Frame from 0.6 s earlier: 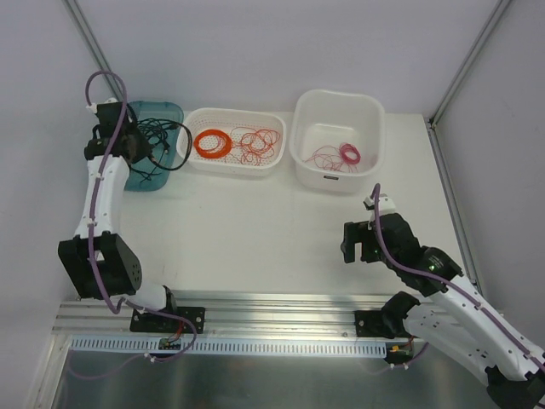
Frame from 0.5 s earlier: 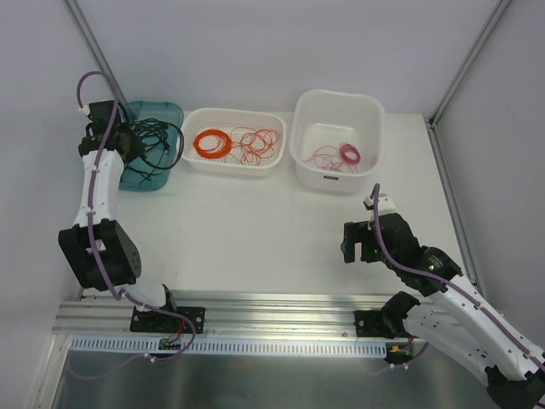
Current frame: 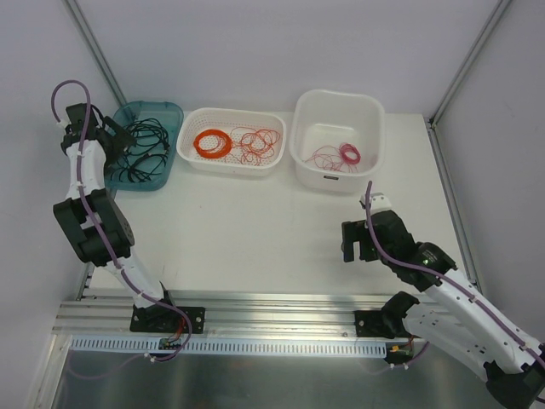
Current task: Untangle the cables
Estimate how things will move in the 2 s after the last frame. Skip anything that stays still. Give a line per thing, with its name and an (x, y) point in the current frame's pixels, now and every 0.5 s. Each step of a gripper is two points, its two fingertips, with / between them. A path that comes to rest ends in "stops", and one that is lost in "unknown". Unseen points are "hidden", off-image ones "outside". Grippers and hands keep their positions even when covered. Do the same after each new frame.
robot's left gripper: (115, 168)/(134, 145) (127, 180)/(150, 160) (122, 192)/(159, 185) (118, 239)/(154, 231) (113, 242)/(150, 234)
robot's right gripper: (343, 246)/(373, 240) (355, 234)/(387, 230) (403, 226)/(441, 230) (441, 244)/(477, 253) (441, 247)/(477, 256)

